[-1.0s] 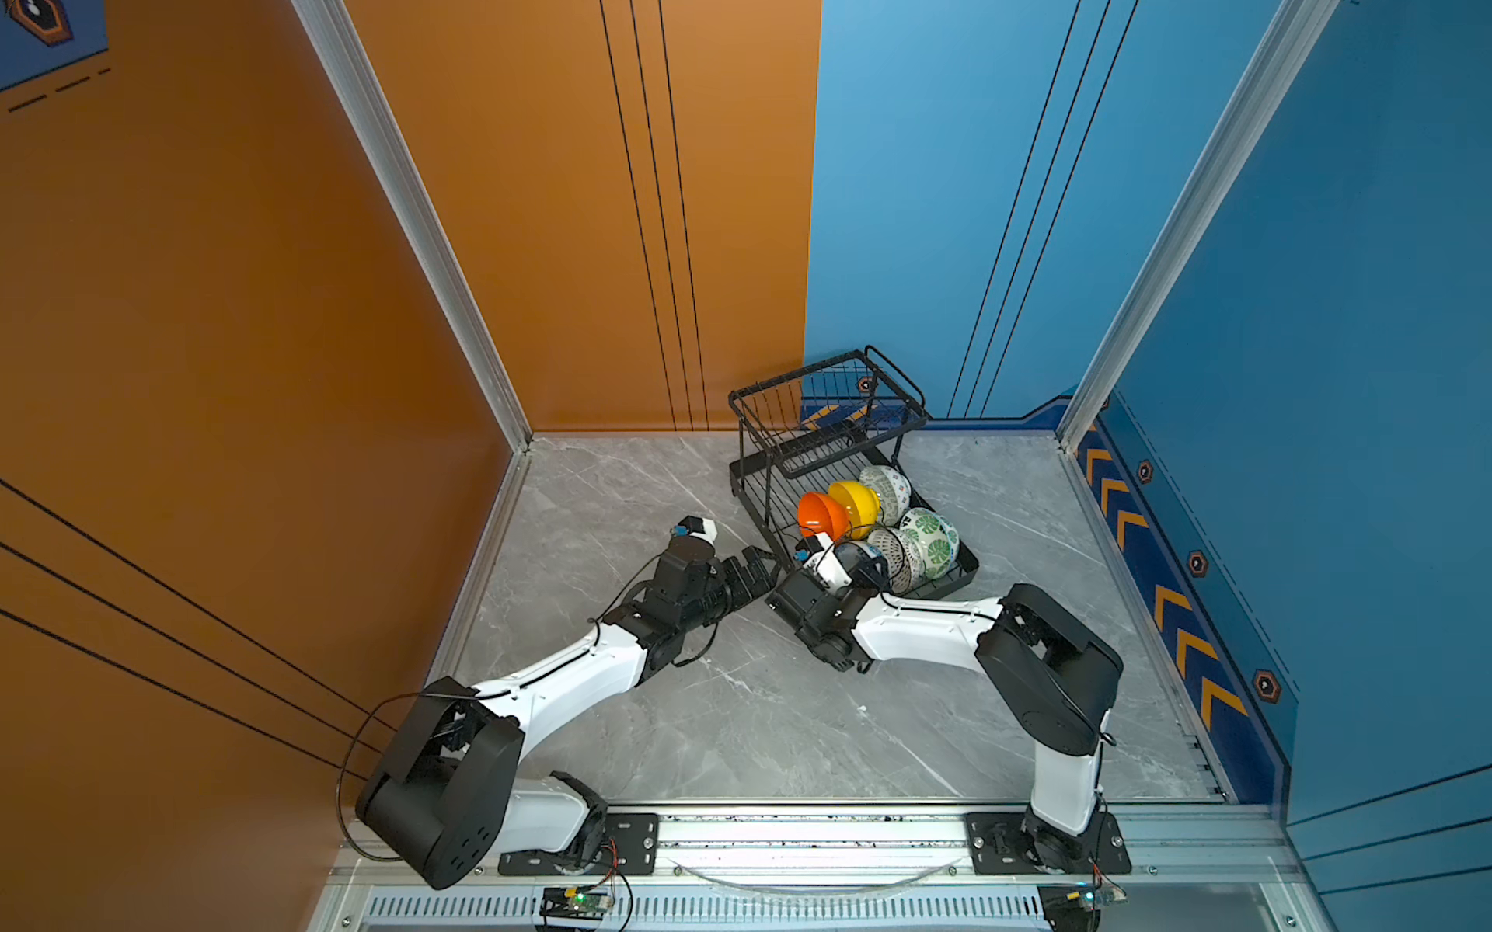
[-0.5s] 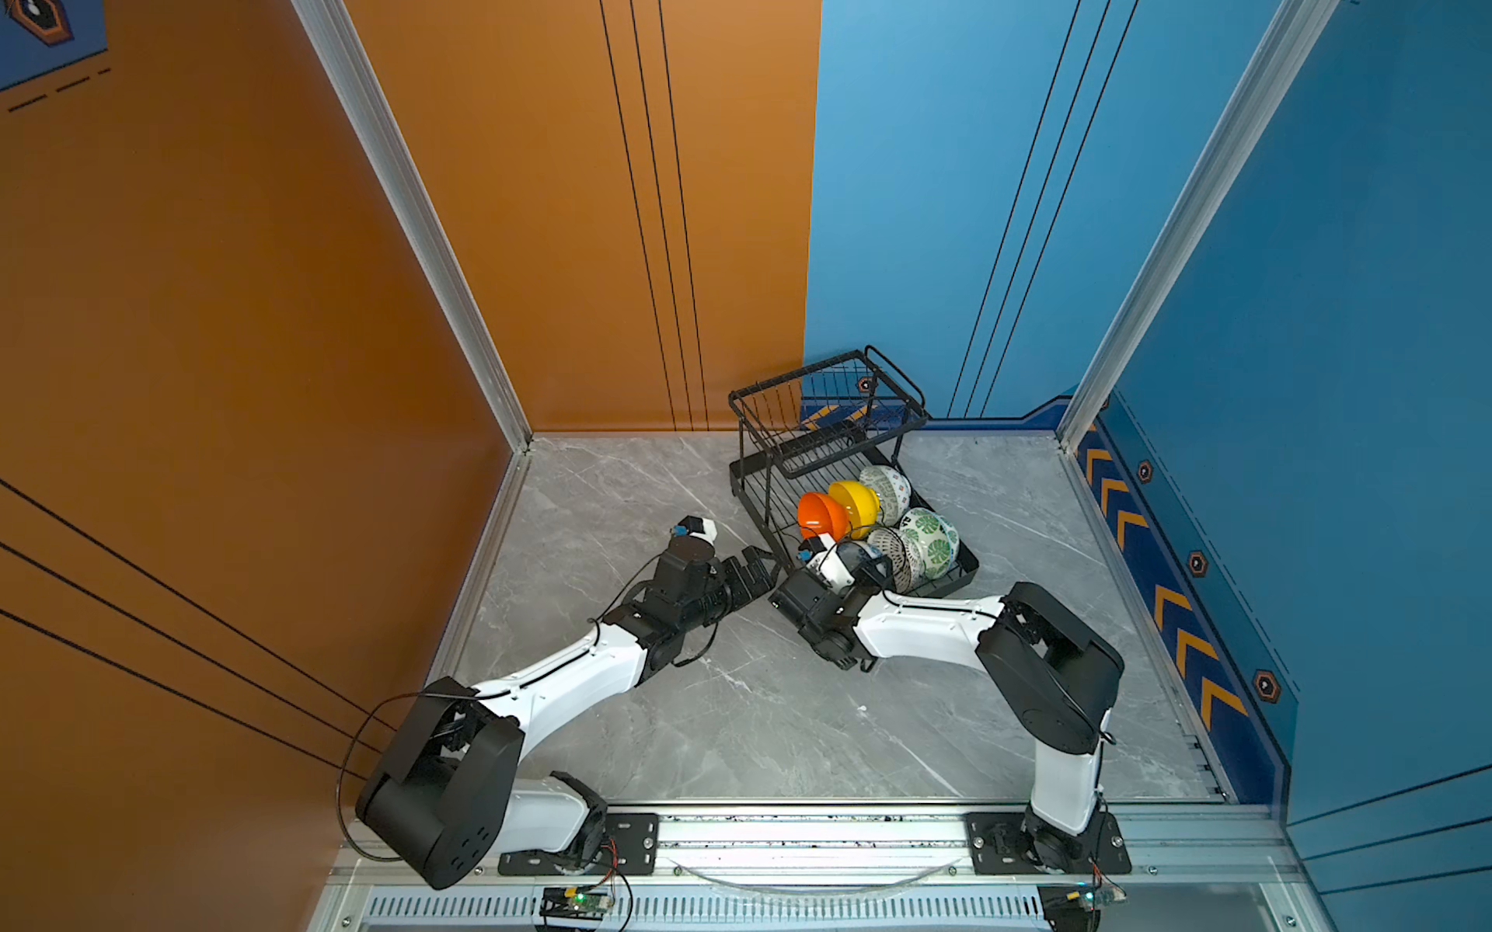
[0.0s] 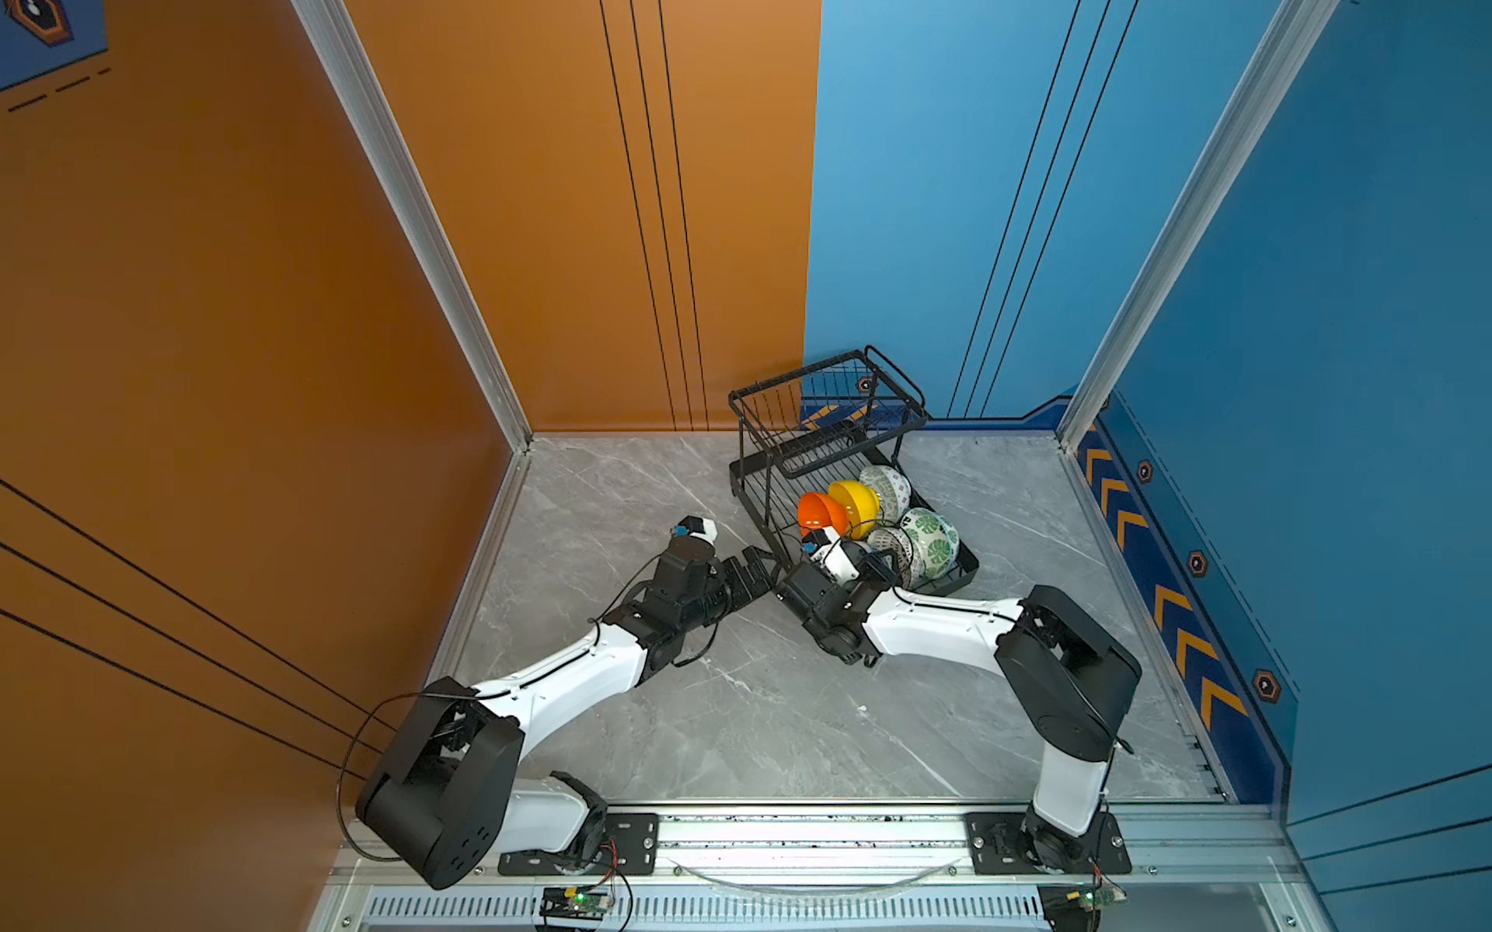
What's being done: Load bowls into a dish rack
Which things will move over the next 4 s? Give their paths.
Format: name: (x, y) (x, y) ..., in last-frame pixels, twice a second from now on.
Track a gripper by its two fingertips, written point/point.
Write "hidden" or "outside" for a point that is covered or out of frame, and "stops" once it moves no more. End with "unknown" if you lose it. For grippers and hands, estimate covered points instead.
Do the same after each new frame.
robot's left gripper: (743, 586)/(782, 561) (744, 586)/(783, 562) (744, 587)/(783, 563) (719, 570)/(763, 548) (569, 541)/(631, 522) (535, 591)/(593, 573) (575, 570)/(631, 564) stops
robot's right gripper: (878, 565)/(894, 552) (873, 559)/(901, 539) (871, 548)/(912, 525) (908, 511)/(973, 496) (1076, 530)/(1138, 567) (1011, 563)/(1073, 582) (992, 554)/(1055, 570) (990, 555)/(1050, 569) (982, 552)/(1042, 564)

